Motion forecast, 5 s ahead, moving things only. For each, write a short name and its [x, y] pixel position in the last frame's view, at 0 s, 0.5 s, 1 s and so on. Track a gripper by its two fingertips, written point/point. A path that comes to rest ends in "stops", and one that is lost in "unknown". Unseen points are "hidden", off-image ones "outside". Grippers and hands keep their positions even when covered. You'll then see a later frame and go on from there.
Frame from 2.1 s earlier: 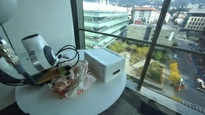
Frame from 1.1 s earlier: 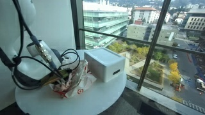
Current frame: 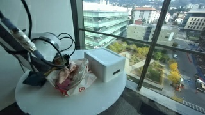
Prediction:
white and red plastic bag: [72, 79] [72, 79] [73, 79] [73, 79] [73, 79] [73, 79] [73, 79] [73, 79] [72, 79] [73, 78] [75, 74]
pink cloth: [66, 77] [66, 78] [65, 80] [65, 80] [65, 80] [65, 81] [65, 82] [65, 83] [64, 84] [63, 80] [65, 73]
gripper: [68, 68]/[67, 69] [72, 68]/[71, 69] [75, 74]/[72, 75] [76, 66]/[68, 71] [74, 70]/[64, 75] [69, 80]/[57, 84] [73, 78]/[61, 82] [71, 84]/[60, 88] [66, 86]/[62, 88] [66, 79]/[66, 79] [70, 70]/[69, 70]

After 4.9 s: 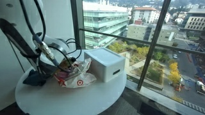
gripper: [69, 71]/[68, 71] [70, 69]/[70, 69] [70, 77]/[69, 77] [71, 74]/[67, 78] [70, 72]/[60, 79] [72, 76]/[61, 83] [70, 77]/[60, 84] [70, 75]/[61, 83] [71, 75]/[62, 82] [71, 79]/[62, 87] [70, 83]/[66, 86]

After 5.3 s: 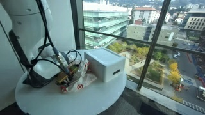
white and red plastic bag: [76, 77] [76, 77] [76, 76] [76, 76] [76, 77] [76, 77] [77, 76] [76, 73] [75, 70] [73, 69] [69, 75]
gripper: [69, 85]/[68, 85] [68, 81]/[67, 82] [69, 79]/[64, 84] [70, 79]/[61, 87] [71, 81]/[62, 89] [70, 83]/[62, 90] [67, 86]/[65, 88] [62, 82]/[62, 83] [59, 73]/[59, 73] [59, 65]/[58, 66] [52, 79]/[51, 79]

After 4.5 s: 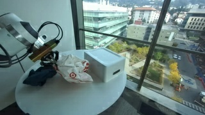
white and red plastic bag: [73, 69] [69, 76] [65, 80] [63, 81] stops
dark blue cloth: [39, 76] [39, 76] [39, 76] [38, 75] [38, 75] [39, 76] [40, 75] [42, 72] [43, 68] [43, 63] [45, 55]
gripper: [58, 65]/[58, 66] [51, 80]/[51, 80] [44, 84]/[44, 85] [42, 73]/[33, 77] [38, 63]/[23, 69] [39, 68]/[25, 74] [47, 76]/[36, 82] [48, 75]/[42, 79] [44, 72]/[42, 73] [41, 57]/[40, 58] [49, 41]/[47, 42]

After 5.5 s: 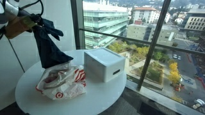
dark blue cloth: [50, 46] [49, 43] [47, 37] [45, 37] [59, 39] [59, 41] [59, 42] [55, 47] [49, 54] [51, 61] [52, 69]
gripper: [44, 28]/[43, 29] [47, 29]/[45, 30] [39, 9]/[38, 10] [41, 3]/[39, 4] [55, 1]/[53, 2] [54, 6]/[53, 7] [54, 14]/[52, 15] [37, 22]/[36, 23] [41, 33]/[39, 34] [51, 43]/[49, 44] [56, 57]/[54, 58]

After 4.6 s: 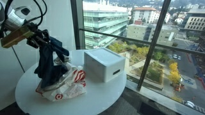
dark blue cloth: [52, 63] [52, 70] [52, 76] [53, 79] [55, 80] [54, 79] [54, 78] [54, 78] [55, 78] [56, 78] [58, 77]
gripper: [52, 45]/[50, 46] [56, 59]/[55, 60] [59, 68]/[57, 69] [63, 72]/[62, 73] [66, 79]/[65, 80] [68, 75]/[64, 78] [68, 61]/[59, 67] [54, 61]/[42, 65] [44, 75]/[30, 77] [36, 80]/[21, 82] [40, 83]/[26, 85]

